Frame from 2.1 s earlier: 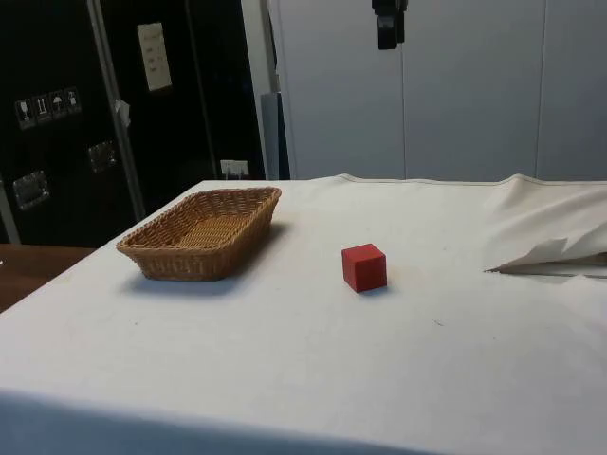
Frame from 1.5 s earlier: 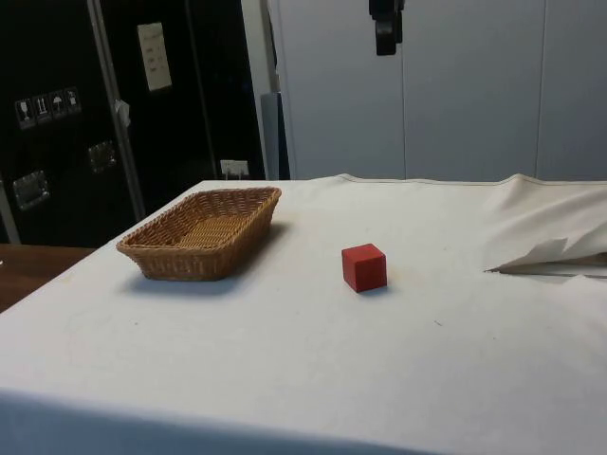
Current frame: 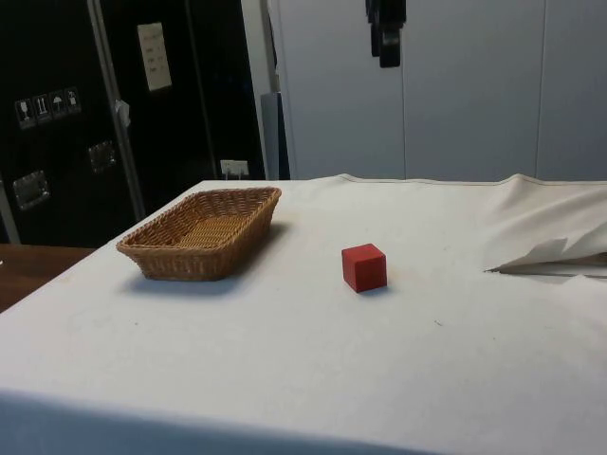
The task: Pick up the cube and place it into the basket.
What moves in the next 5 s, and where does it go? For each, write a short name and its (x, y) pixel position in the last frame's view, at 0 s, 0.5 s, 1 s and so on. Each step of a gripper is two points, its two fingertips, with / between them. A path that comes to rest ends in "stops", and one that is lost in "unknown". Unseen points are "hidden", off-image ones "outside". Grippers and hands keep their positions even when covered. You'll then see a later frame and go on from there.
black robot gripper: (390, 66)/(380, 56) (391, 79)/(373, 68) (393, 91)/(366, 81) (374, 122)/(346, 110) (364, 137)/(334, 124) (363, 150)/(332, 137) (363, 175)/(332, 158) (363, 194)/(333, 177) (364, 212)/(335, 195) (365, 230)/(337, 213) (367, 237)/(339, 219)

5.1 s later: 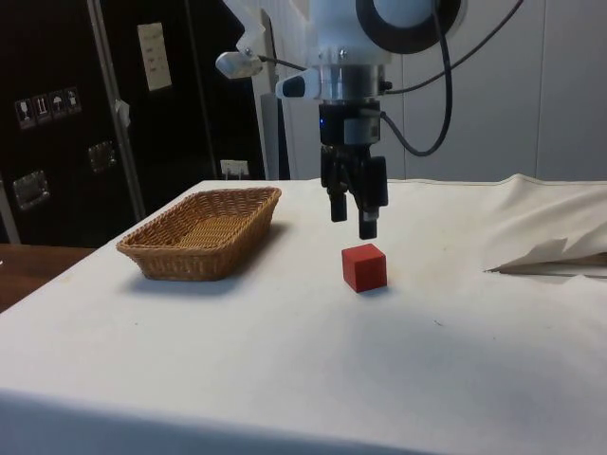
red cube: (364, 267) (364, 267) (364, 267) (364, 267) (364, 267) (364, 267) (364, 267) (365, 268) (363, 264) (359, 248) (355, 227)
black robot gripper: (368, 238)/(340, 220) (369, 245)/(339, 226) (373, 251)/(346, 231) (375, 258)/(350, 237) (376, 268)/(351, 244) (376, 280)/(351, 257) (376, 289)/(351, 264) (374, 289)/(353, 268) (369, 284)/(356, 268) (364, 267)/(352, 252) (359, 245)/(348, 231)

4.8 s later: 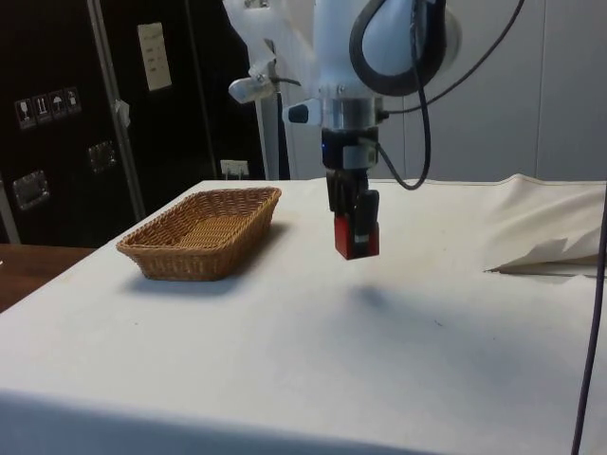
red cube: (357, 236) (352, 214) (347, 198) (342, 175) (339, 149) (333, 131) (323, 125) (304, 123) (281, 120) (259, 118) (241, 123)
black robot gripper: (361, 254)/(350, 240) (357, 230)/(346, 218) (352, 213)/(341, 201) (346, 189)/(337, 179) (343, 162)/(334, 153) (337, 143)/(329, 134) (325, 138)/(320, 129) (305, 136)/(303, 127) (280, 134)/(281, 125) (255, 132)/(261, 122) (235, 138)/(244, 127)

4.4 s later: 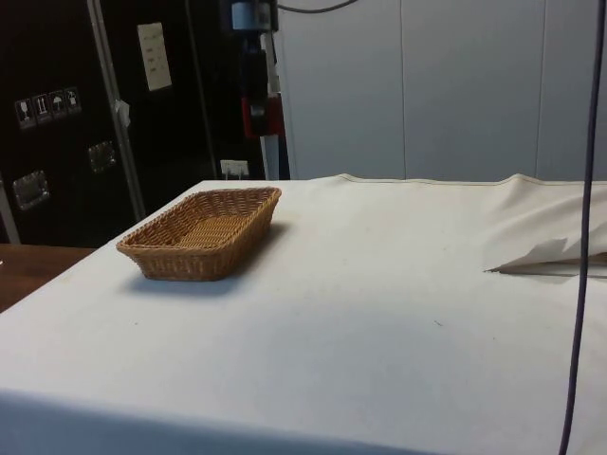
red cube: (263, 117) (244, 122) (226, 127) (214, 132) (212, 136) (210, 140) (205, 147) (195, 154) (184, 160) (183, 164) (189, 167)
black robot gripper: (259, 131)/(265, 121) (239, 137)/(247, 126) (219, 142)/(230, 131) (205, 148)/(219, 135) (202, 152)/(218, 140) (198, 157)/(217, 144) (191, 164)/(213, 150) (179, 171)/(205, 157) (167, 177)/(195, 163) (167, 181)/(194, 166) (174, 184)/(200, 169)

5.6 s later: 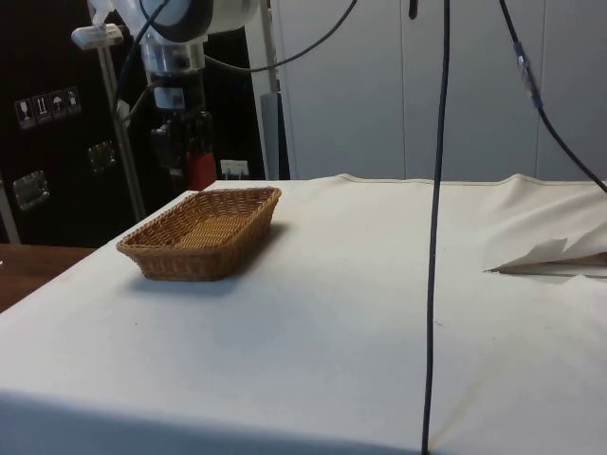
red cube: (193, 171) (195, 178) (199, 194) (202, 209) (205, 221) (206, 230) stops
black robot gripper: (179, 189)/(203, 173) (181, 196)/(205, 180) (185, 212)/(208, 195) (189, 227)/(211, 209) (192, 238)/(213, 220) (194, 244)/(214, 226) (191, 246)/(216, 223) (186, 242)/(216, 218) (181, 220)/(210, 199) (179, 199)/(211, 180) (186, 168)/(218, 153)

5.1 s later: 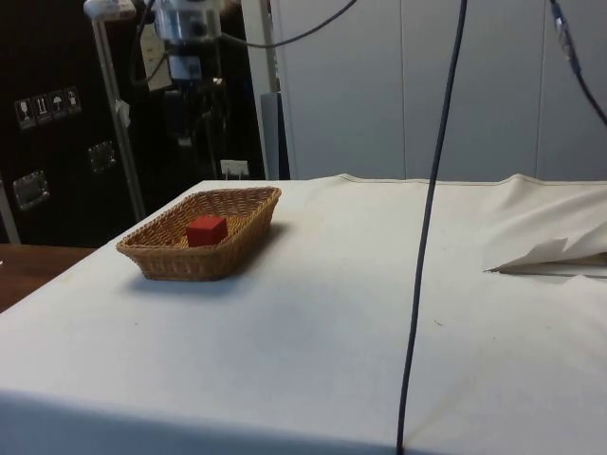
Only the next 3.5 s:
black robot gripper: (188, 162)/(220, 148) (198, 136)/(228, 123) (212, 103)/(240, 95) (228, 70)/(253, 66) (249, 37)/(271, 39) (279, 31)/(295, 33) (301, 22)/(315, 21) (319, 14)/(331, 12)

